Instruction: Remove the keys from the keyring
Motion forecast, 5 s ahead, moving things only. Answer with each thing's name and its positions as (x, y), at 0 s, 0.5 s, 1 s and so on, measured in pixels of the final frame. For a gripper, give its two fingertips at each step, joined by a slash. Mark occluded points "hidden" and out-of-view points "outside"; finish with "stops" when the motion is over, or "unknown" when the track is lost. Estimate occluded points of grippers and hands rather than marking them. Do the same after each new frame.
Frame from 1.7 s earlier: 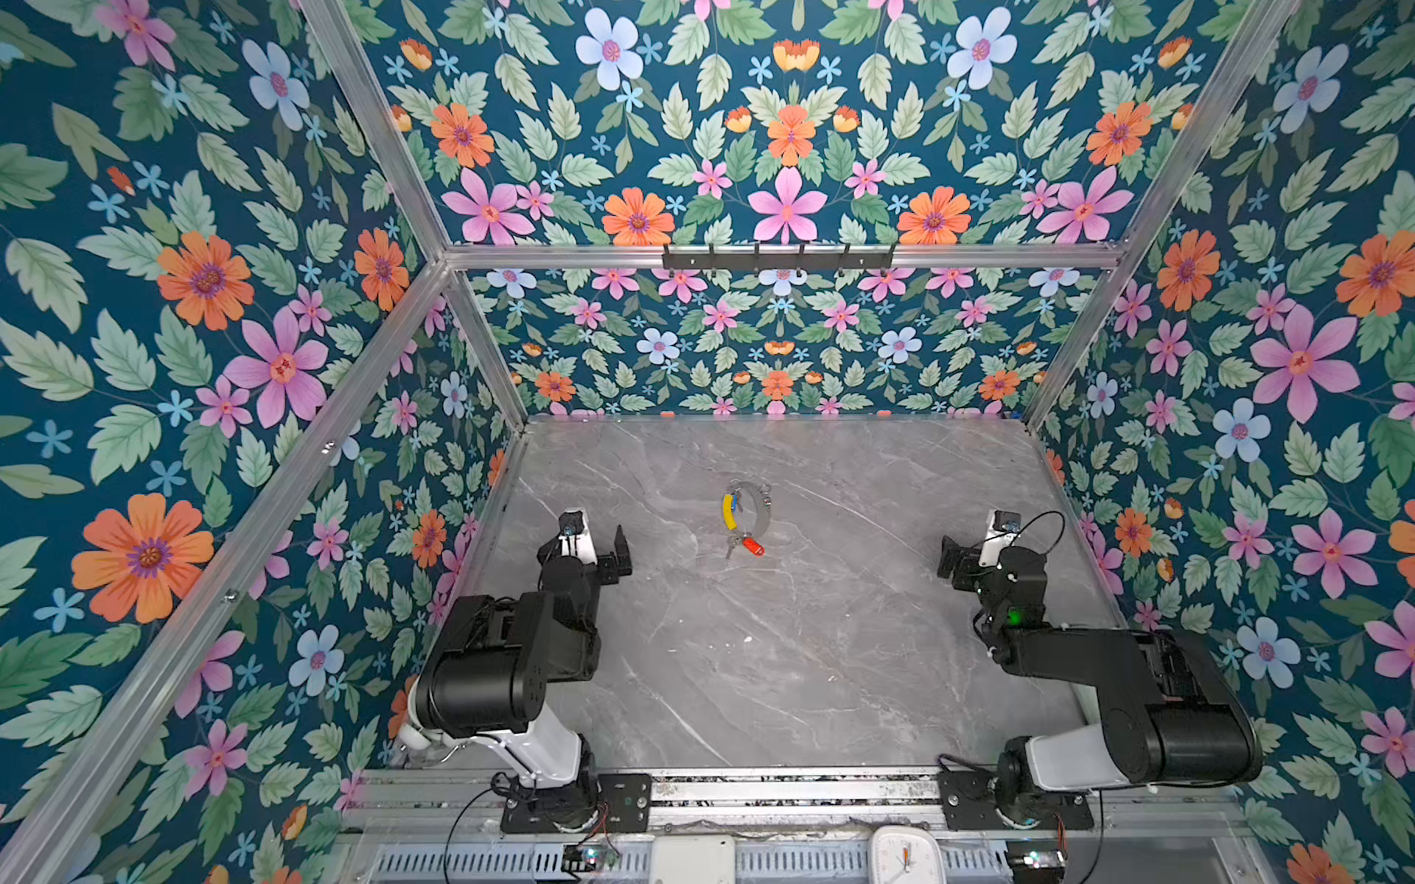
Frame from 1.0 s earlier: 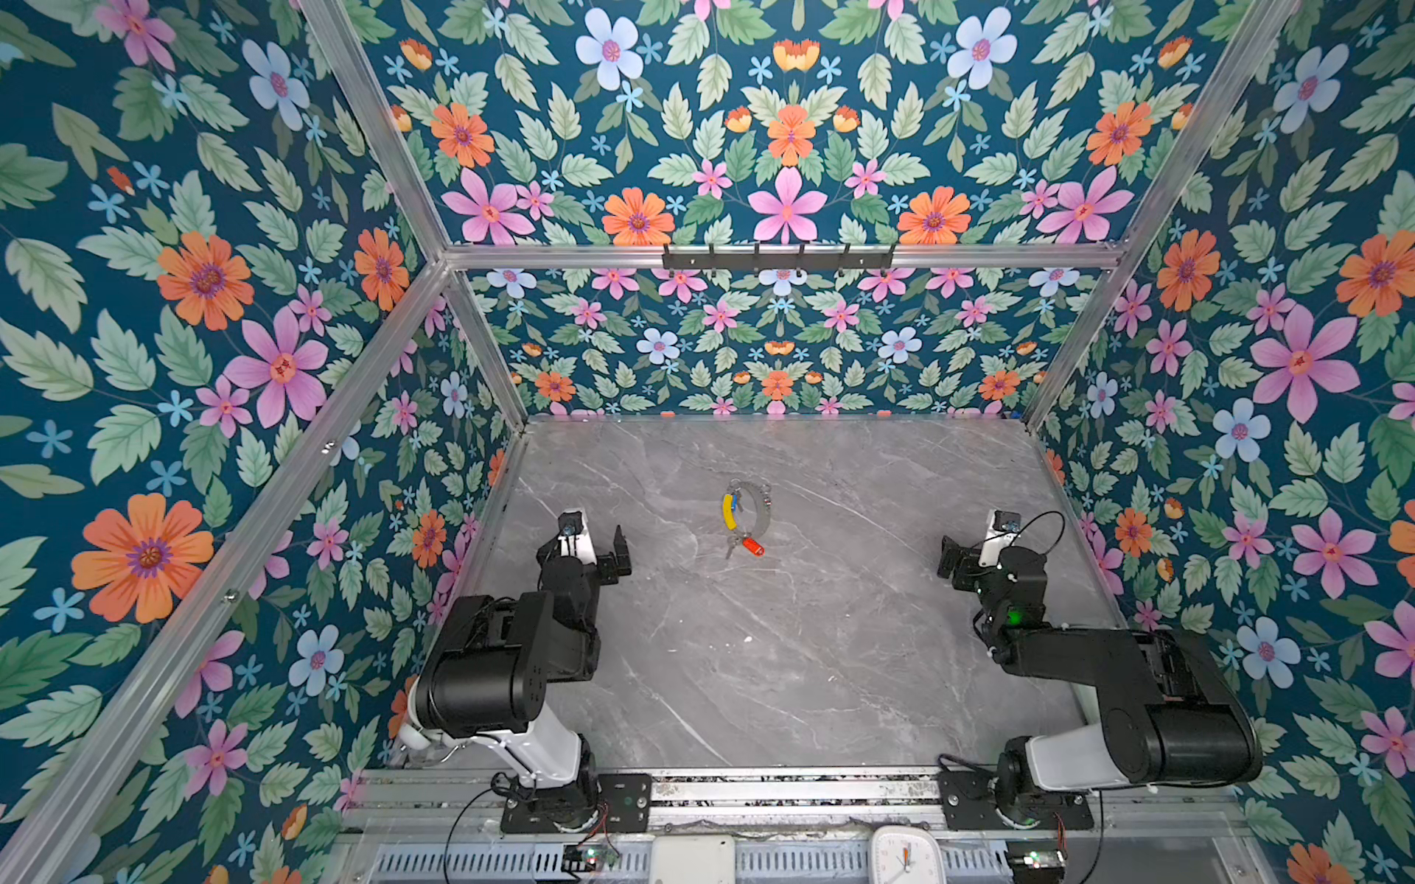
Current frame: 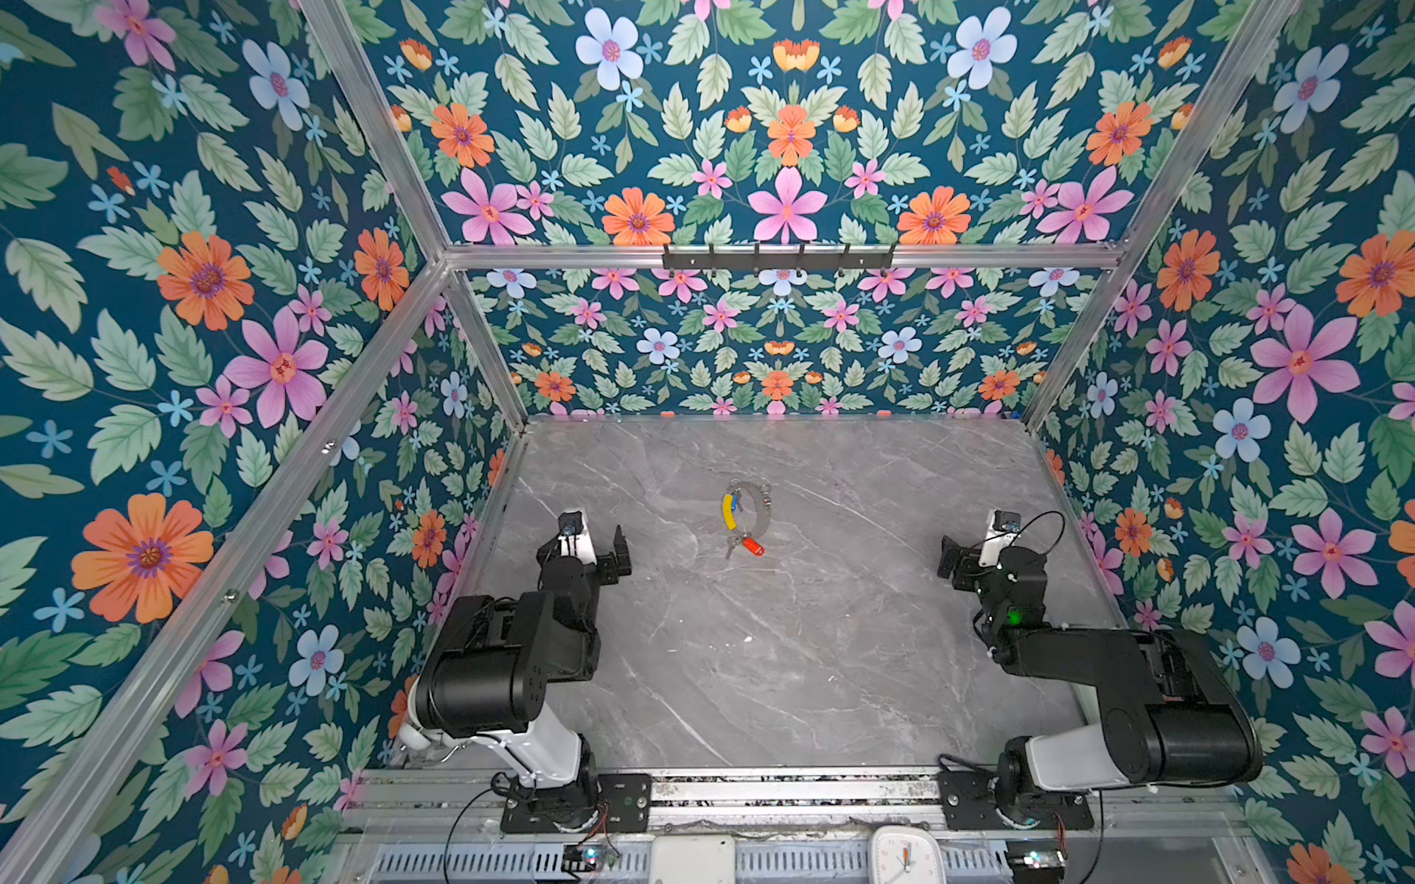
large metal keyring with yellow sleeve: (747, 511) (747, 511) (747, 511) (747, 511) (747, 511) (747, 511) (747, 511) (754, 524) (764, 530) (771, 551) (779, 561)
red-capped key: (752, 544) (752, 544) (752, 544) (752, 544) (752, 544) (752, 544) (752, 544) (778, 558) (780, 578) (788, 607) (798, 617)
blue-capped key: (732, 544) (732, 544) (732, 544) (732, 544) (732, 544) (732, 544) (732, 544) (730, 511) (741, 517) (742, 548) (747, 562)
robot's left gripper: (561, 533)/(614, 528) (544, 507)/(600, 499) (545, 532)/(577, 492) (633, 521)/(660, 499) (666, 557)/(698, 539) (678, 565)/(709, 548) (682, 567)/(712, 549) (689, 564)/(719, 547) (709, 569)/(733, 556) (745, 558)/(756, 555) (765, 559)/(766, 559)
robot's right gripper: (947, 539)/(1000, 547) (949, 513)/(1005, 521) (950, 515)/(995, 545) (851, 511)/(885, 521) (767, 496)/(790, 497) (760, 499)/(781, 499) (764, 498)/(772, 498) (773, 504)/(774, 504) (786, 507)/(787, 507) (791, 523)/(792, 522) (797, 537)/(798, 536)

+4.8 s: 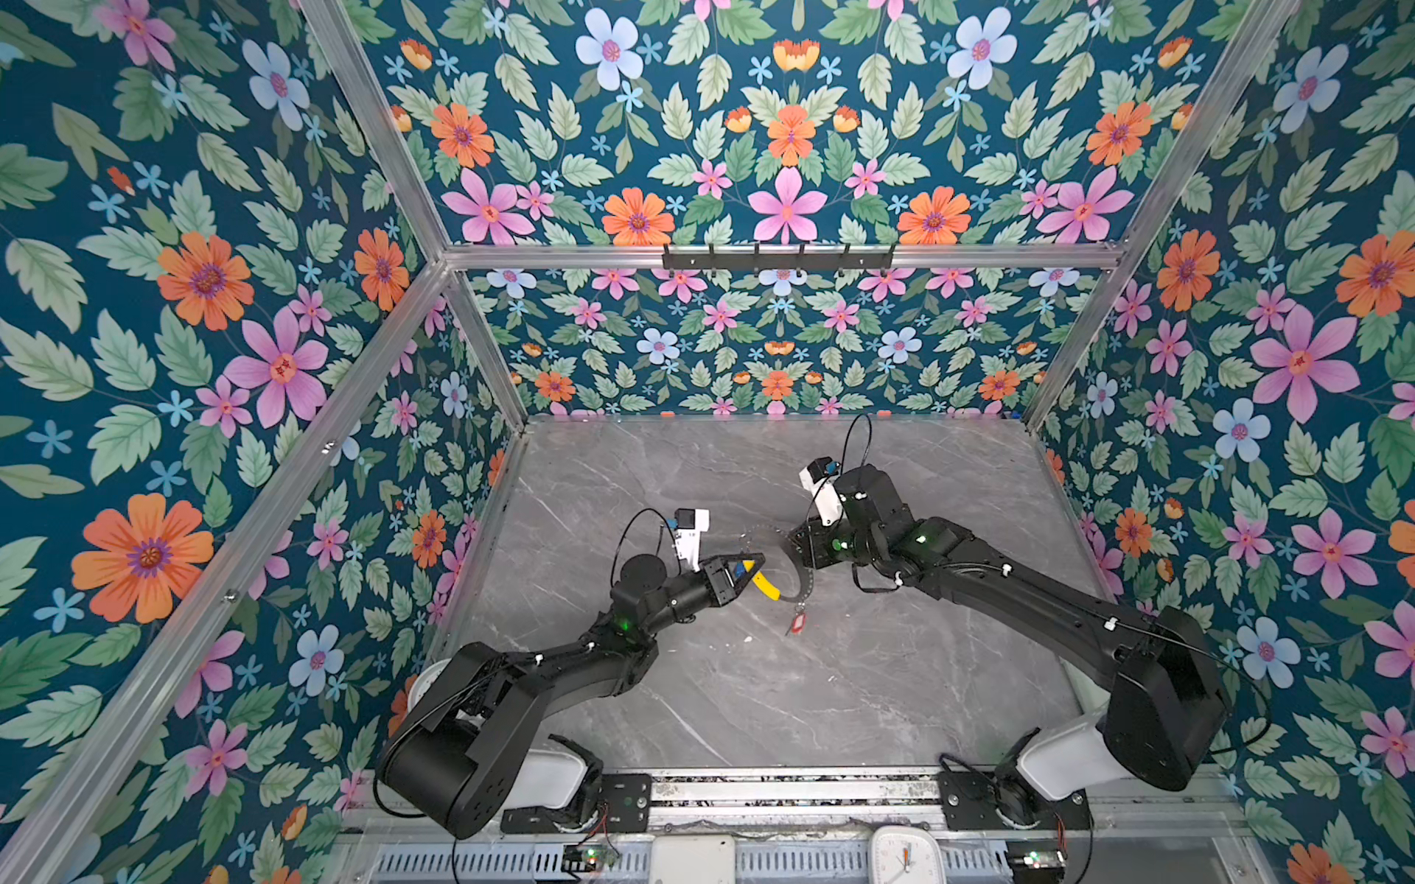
large metal keyring with yellow sleeve: (781, 566) (776, 554) (772, 542) (772, 537) (776, 537) (776, 539) (776, 540) (776, 541) (776, 542) (777, 550) (788, 568)
red-capped key: (796, 623) (800, 608) (804, 593) (800, 592) (805, 599) (807, 599) (807, 597) (807, 596) (808, 593) stops
robot's right gripper: (793, 535)/(794, 535) (797, 530)/(815, 524) (828, 556)/(850, 545) (809, 599)/(823, 585) (805, 590)/(815, 580) (809, 583)/(814, 578) (812, 584)/(816, 580) (811, 582)/(812, 581) (815, 583)/(815, 583) (815, 582)/(816, 581) (815, 562)/(816, 561)

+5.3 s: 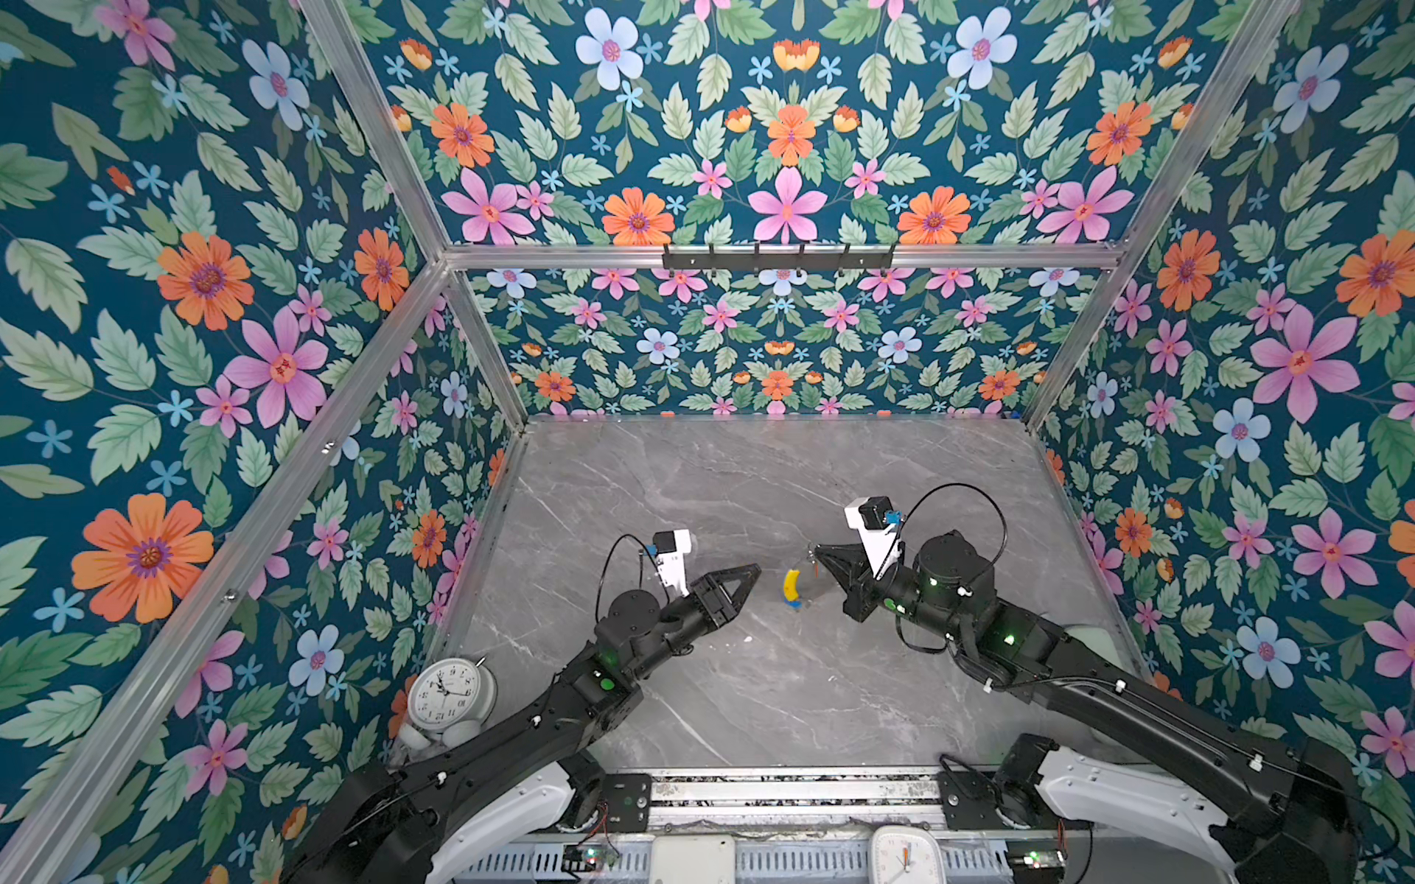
large metal keyring with yellow sleeve: (803, 581) (781, 581) (807, 628) (798, 624) (794, 624) (794, 630) (806, 631) (801, 616) (777, 616) (792, 614) (769, 592)
red-capped key: (811, 570) (803, 572) (803, 606) (803, 607) (804, 610) (804, 613) (803, 608) (805, 604) (791, 594) (781, 594) (772, 579)
blue-capped key: (796, 606) (772, 601) (829, 681) (795, 663) (777, 659) (791, 678) (813, 686) (803, 653) (763, 648) (800, 650) hidden
robot's left gripper: (749, 574)/(758, 569) (740, 560)/(758, 563) (778, 566)/(786, 574) (789, 579)/(794, 588) (795, 583)/(797, 588) (798, 586)/(798, 587) (800, 582)/(800, 582) (798, 578)/(798, 578) (785, 570)/(785, 570) (776, 568)/(776, 568) (766, 557)/(766, 557)
robot's right gripper: (817, 551)/(818, 551) (810, 558)/(810, 558) (807, 582)/(807, 582) (808, 586)/(808, 586) (806, 586)/(806, 585) (804, 587)/(804, 586) (806, 581)/(806, 580) (806, 579)/(808, 566) stops

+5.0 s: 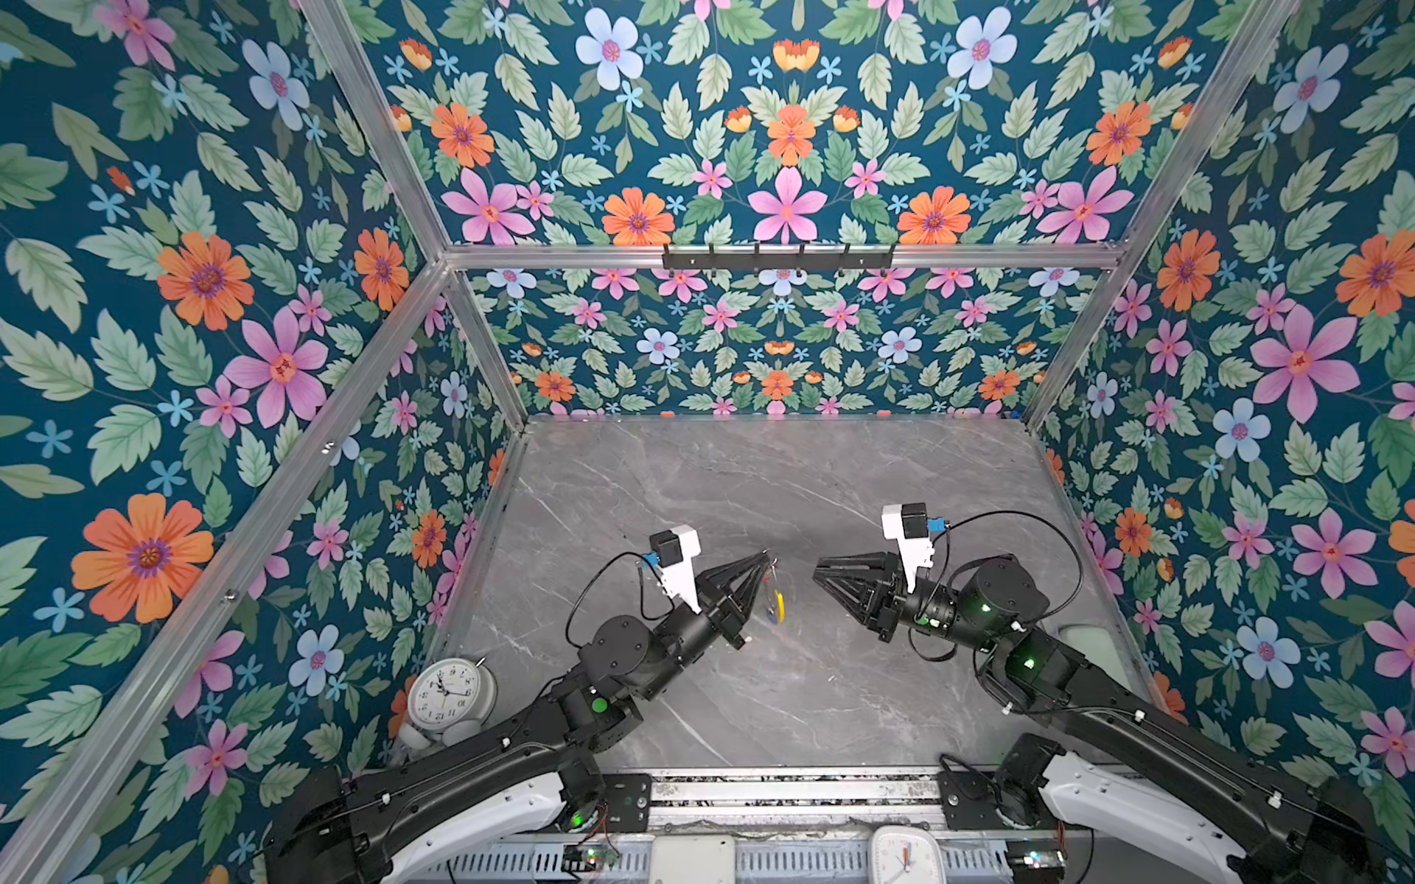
large metal keyring with yellow sleeve: (769, 592) (769, 612) (785, 617) (785, 608) (785, 621) (792, 630) (808, 644) (817, 656) (813, 669) (817, 659) (825, 663)
red-capped key: (772, 579) (772, 590) (787, 592) (783, 597) (789, 599) (793, 610) (806, 628) (811, 641) (810, 647) stops
blue-capped key: hidden (756, 665) (789, 661) (781, 625) (774, 678) (778, 690) (798, 671) (811, 679) (803, 722) (804, 684) (817, 684)
robot's left gripper: (766, 557)/(766, 557) (769, 563)/(769, 563) (778, 575)/(778, 575) (779, 576)/(779, 576) (782, 576)/(782, 576) (777, 576)/(785, 586) (797, 593)/(807, 607) (807, 612)/(813, 620) stops
robot's right gripper: (815, 573)/(819, 564) (794, 574)/(796, 561) (790, 573)/(790, 563) (791, 572)/(791, 565) (790, 575)/(789, 570) (799, 582)/(799, 582) (813, 609)/(813, 608) (817, 622)/(817, 621) (817, 620)/(817, 619) (819, 622)/(819, 621) (821, 631)/(821, 630)

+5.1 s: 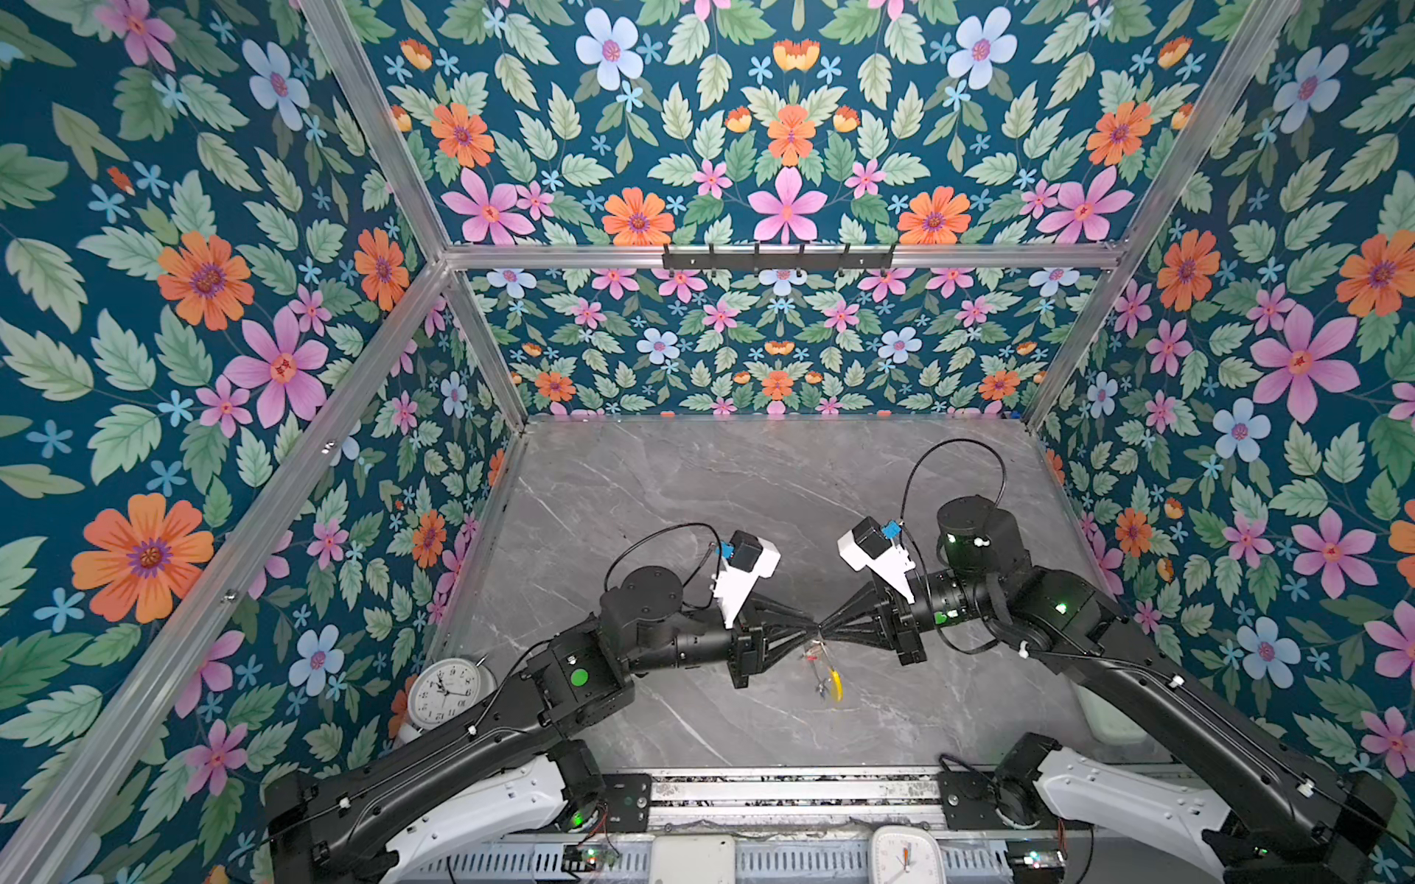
large metal keyring with yellow sleeve: (827, 665) (823, 681) (809, 639) (809, 606) (809, 608) (809, 610) (806, 615) (806, 632) (807, 656) (787, 652) (800, 659)
red-capped key: (816, 654) (820, 656) (805, 623) (796, 597) (800, 592) (800, 592) (796, 594) (793, 609) (792, 634) stops
blue-capped key: (820, 687) (816, 736) (796, 661) (811, 645) (803, 650) (807, 656) (801, 661) (800, 681) (803, 712) (774, 676) (785, 690)
robot's left gripper: (814, 622)/(819, 630) (820, 632)/(820, 632) (803, 601)/(803, 601) (795, 576)/(795, 576) (796, 570)/(796, 570) (793, 566)/(793, 566) (792, 565)/(792, 565) (783, 588)/(783, 588) (790, 603)/(790, 603) (796, 615)/(796, 615) (794, 619)/(794, 619)
robot's right gripper: (821, 632)/(821, 631) (822, 631)/(822, 630) (825, 619)/(832, 590) (806, 615)/(820, 590) (801, 605)/(808, 594) (804, 602)/(805, 600) (797, 609)/(798, 607) (788, 640)/(797, 616) (818, 631)/(827, 608) (812, 637)/(817, 613) (809, 637)/(812, 616)

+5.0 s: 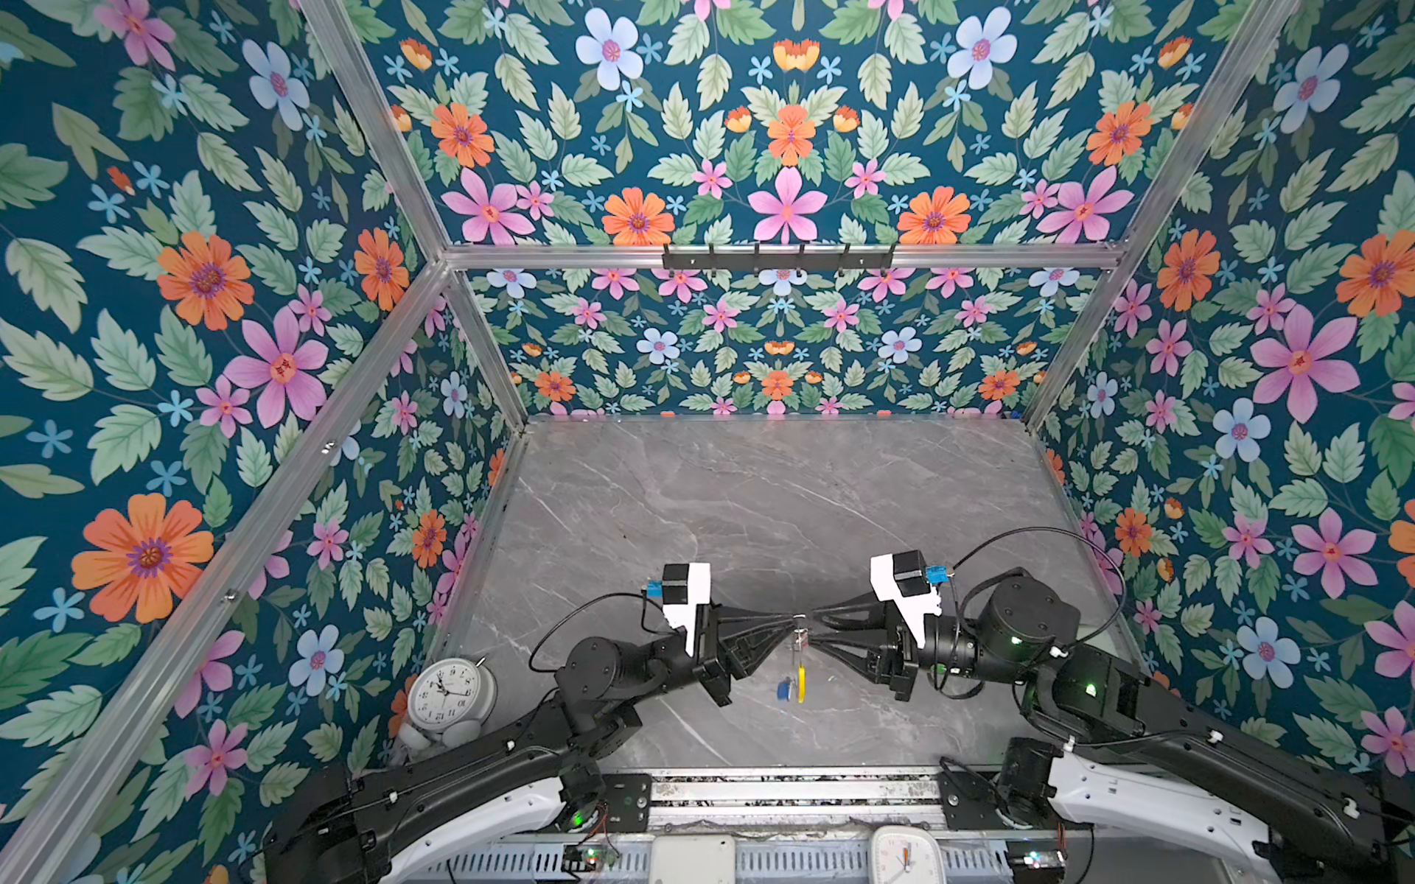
large metal keyring with yellow sleeve: (800, 659) (796, 665) (807, 662) (815, 668) (817, 669) (823, 665) (828, 668) (820, 658) (825, 656) (822, 651) (811, 639)
red-capped key: (800, 639) (799, 647) (811, 638) (820, 640) (825, 650) (829, 653) (829, 654) (829, 640) (830, 633) (820, 627) (811, 617)
blue-capped key: (785, 690) (783, 701) (800, 718) (799, 726) (796, 701) (806, 677) (815, 678) (802, 674) (818, 693) (827, 702) (805, 674)
robot's left gripper: (794, 619)/(794, 619) (795, 622)/(795, 622) (795, 617)/(796, 625) (811, 611)/(817, 629) (822, 629)/(825, 638) (824, 635)/(826, 642) (825, 639)/(825, 639) (822, 628)/(822, 628) (831, 618)/(831, 618) (809, 604)/(809, 604) (804, 596)/(804, 596)
robot's right gripper: (810, 637)/(812, 616) (804, 627)/(804, 619) (809, 619)/(809, 618) (826, 621)/(826, 620) (826, 630)/(826, 629) (826, 630)/(826, 629) (827, 632)/(827, 631) (824, 623)/(824, 622) (832, 614)/(834, 595) (844, 608)/(851, 588) (840, 623)/(850, 602)

